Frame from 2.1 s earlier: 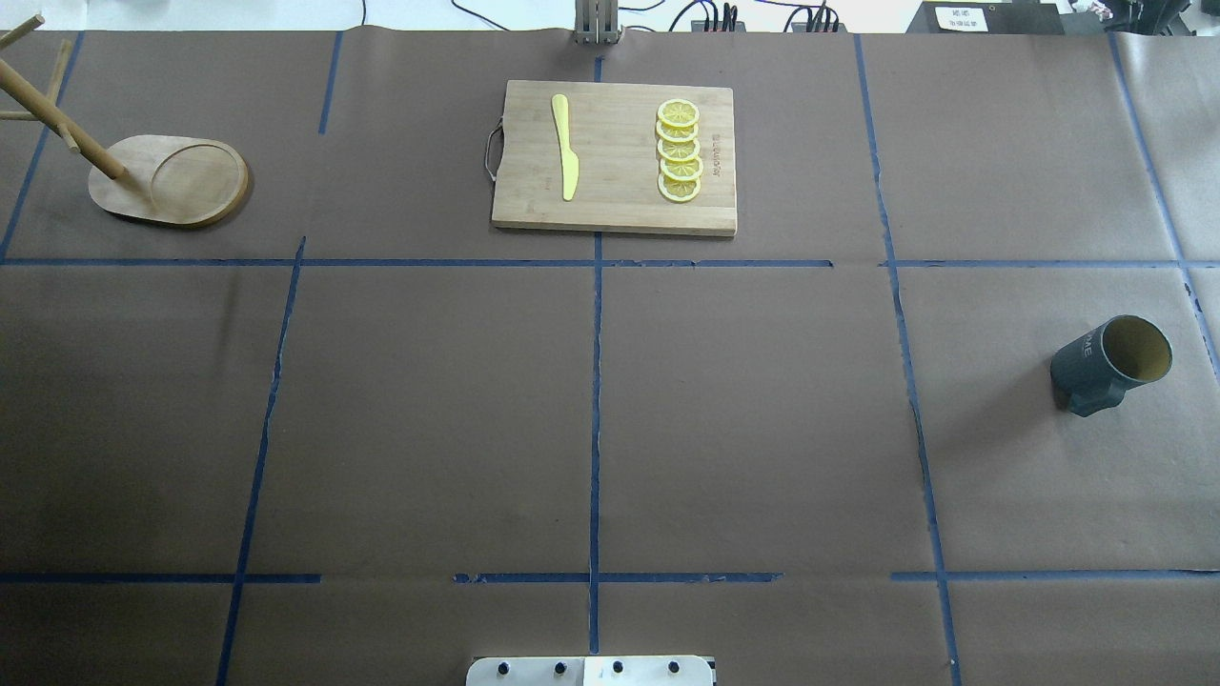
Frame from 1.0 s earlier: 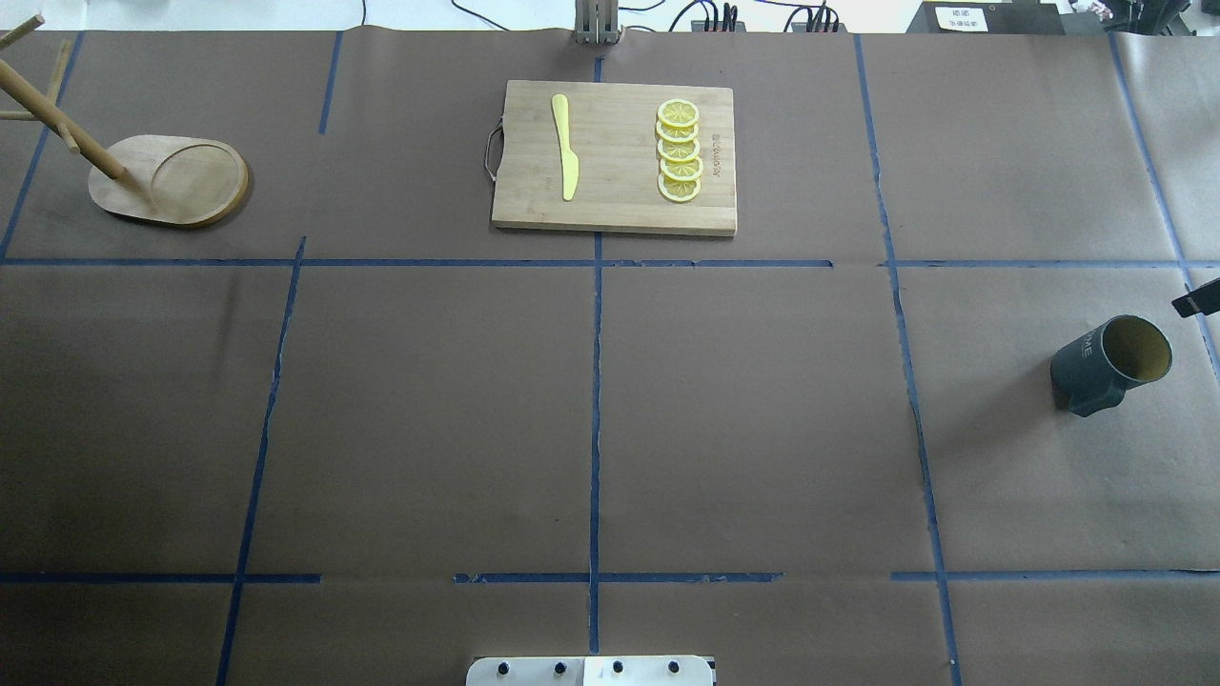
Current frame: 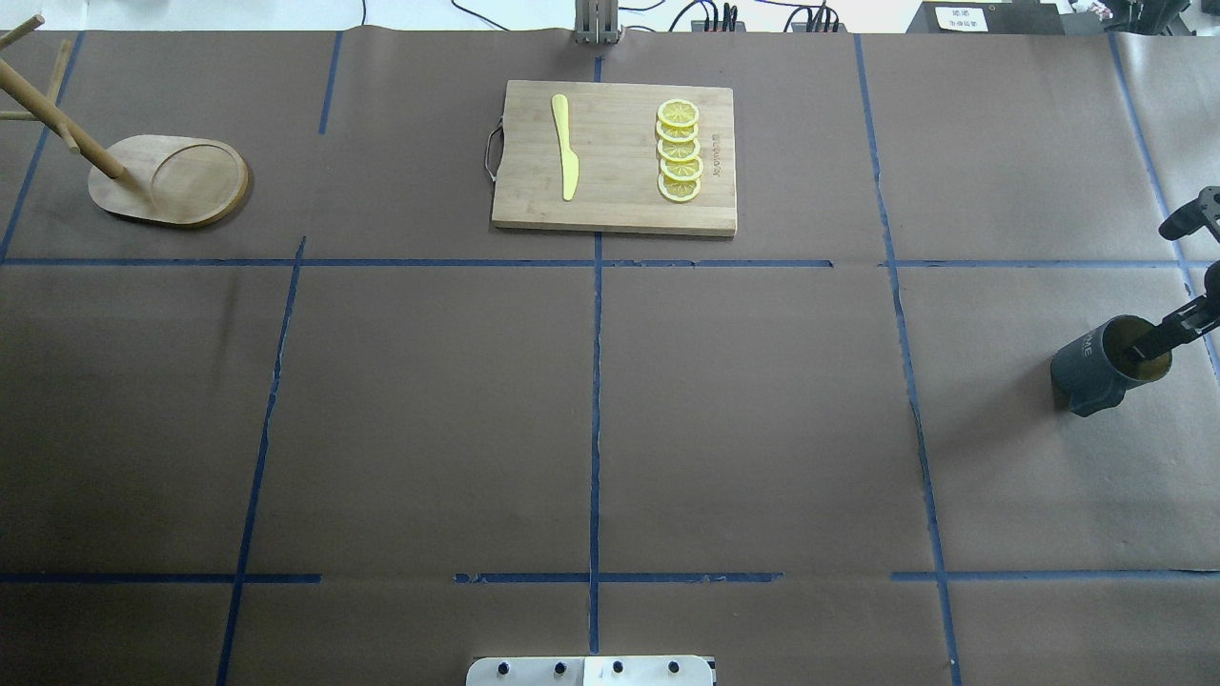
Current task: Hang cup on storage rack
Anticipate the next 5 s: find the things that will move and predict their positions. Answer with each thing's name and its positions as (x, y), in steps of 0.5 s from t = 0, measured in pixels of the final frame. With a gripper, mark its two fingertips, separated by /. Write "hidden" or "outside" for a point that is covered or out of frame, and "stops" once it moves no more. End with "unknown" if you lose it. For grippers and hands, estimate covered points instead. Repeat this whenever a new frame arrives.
dark teal cup: (1109, 364) (1112, 365) (1099, 351) (1056, 305) (924, 262) (802, 284) (682, 323) (625, 346) (607, 361) (591, 373) (591, 373)
robot's right gripper: (1128, 365)/(1177, 338) (1132, 372)/(1152, 360) (1129, 355)/(1131, 354) (1081, 303)/(1084, 302) (957, 260)/(960, 259) (833, 277)/(836, 278) (714, 327)/(718, 328) (631, 366)/(634, 368) (613, 381)/(617, 382) (602, 347)/(632, 361) (703, 222)/(779, 250)

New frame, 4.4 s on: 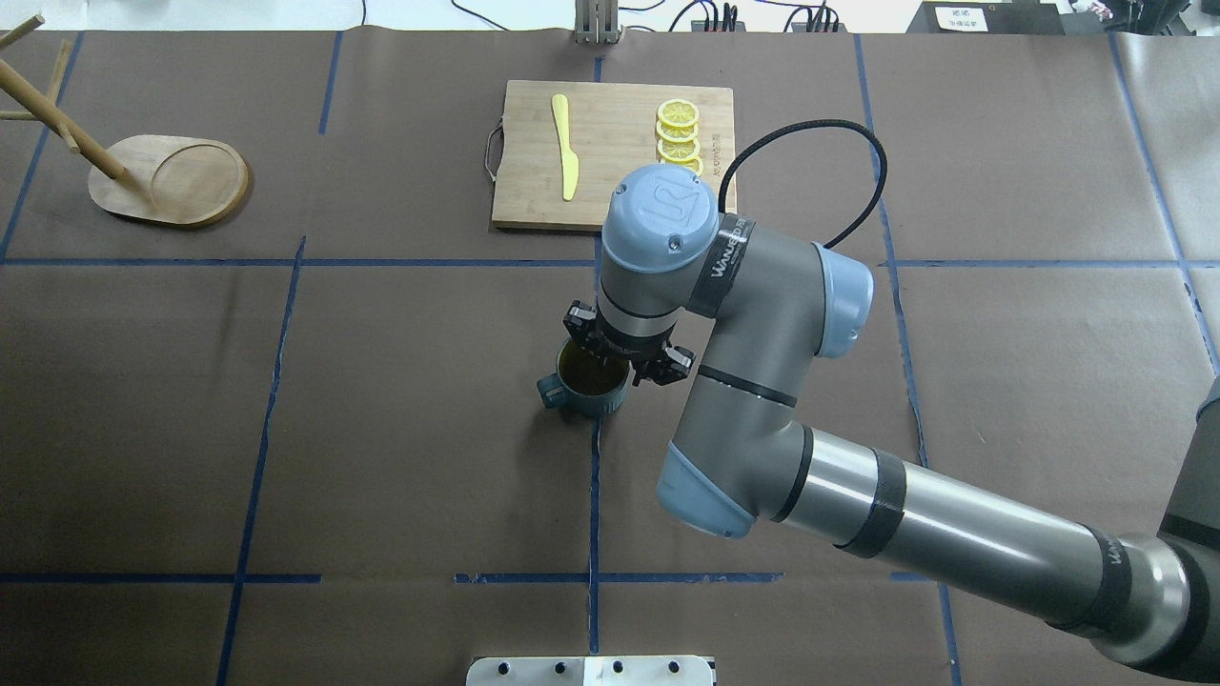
robot's left gripper: outside outside outside outside outside outside/(6, 261) (246, 279)/(300, 317) (426, 307)/(471, 360) (477, 323)/(513, 376) (516, 373)/(548, 433) (549, 380)/(580, 440)
robot's right gripper: (601, 358)/(627, 371) (677, 235)/(752, 264) (932, 176)/(1009, 187) (1193, 227)/outside outside stops

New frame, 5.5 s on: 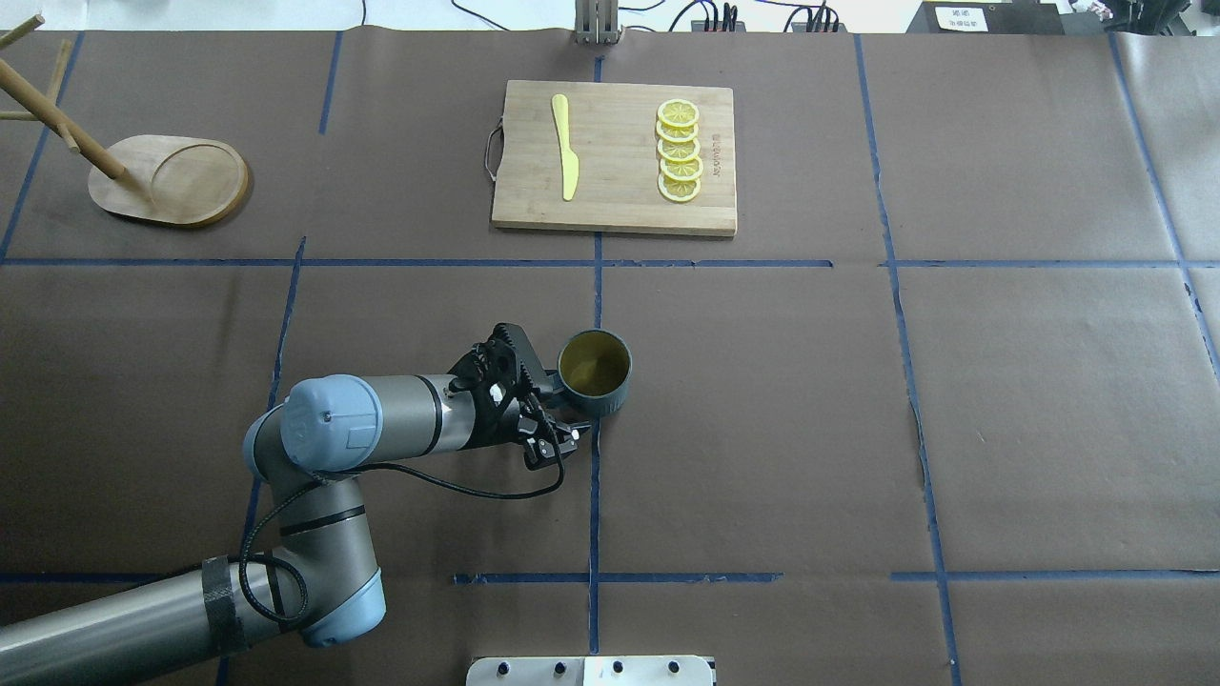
dark teal cup: (593, 373) (602, 366) (585, 317) (515, 233) (445, 174) (375, 126) (281, 76) (198, 35) (136, 14) (99, 4) (63, 0)
robot's left gripper: (563, 385)/(586, 431) (575, 397)/(583, 411) (559, 352)/(568, 363) (513, 293)/(525, 295) (433, 195)/(442, 185) (390, 160)/(395, 144) (302, 109)/(301, 90) (217, 60)/(208, 40) (151, 34)/(138, 14) (97, 4)/outside (72, 12)/outside

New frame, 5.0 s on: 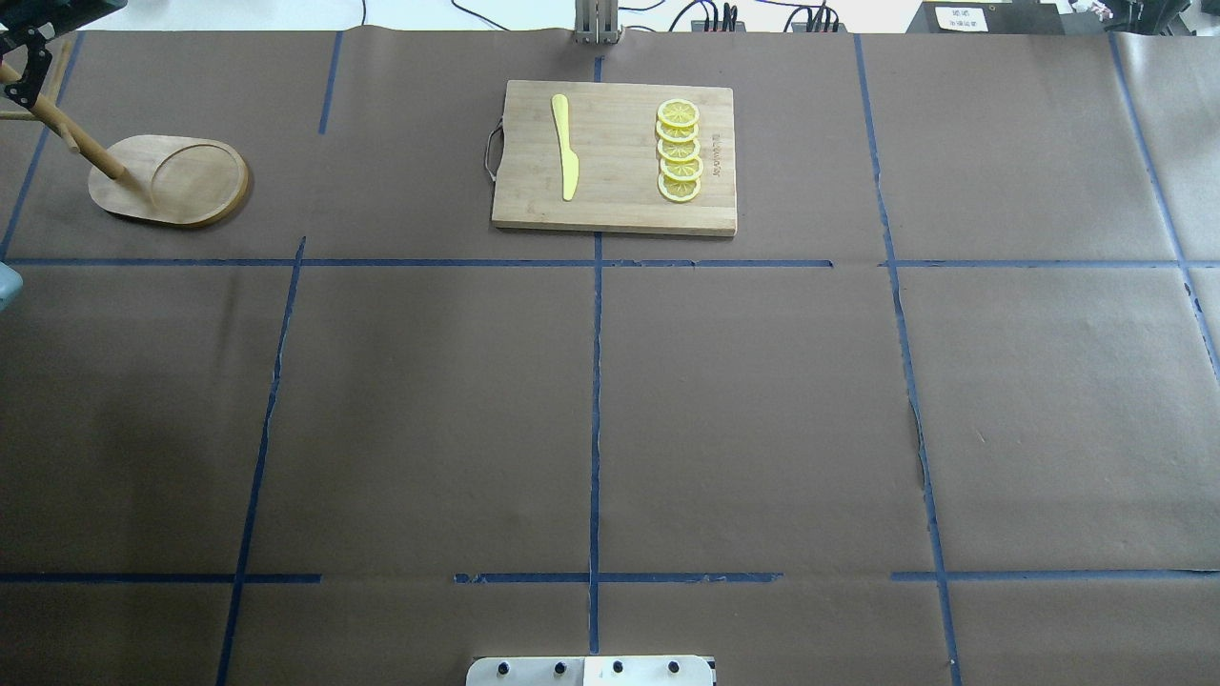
dark teal cup: (63, 0) (46, 22) (35, 38) (51, 38) (53, 41) stops
robot's left gripper: (72, 12)/outside (60, 37)/(43, 18) (48, 60)/(31, 42) (63, 85)/(31, 49) (66, 121)/outside (52, 154)/outside (0, 168)/outside outside outside outside outside

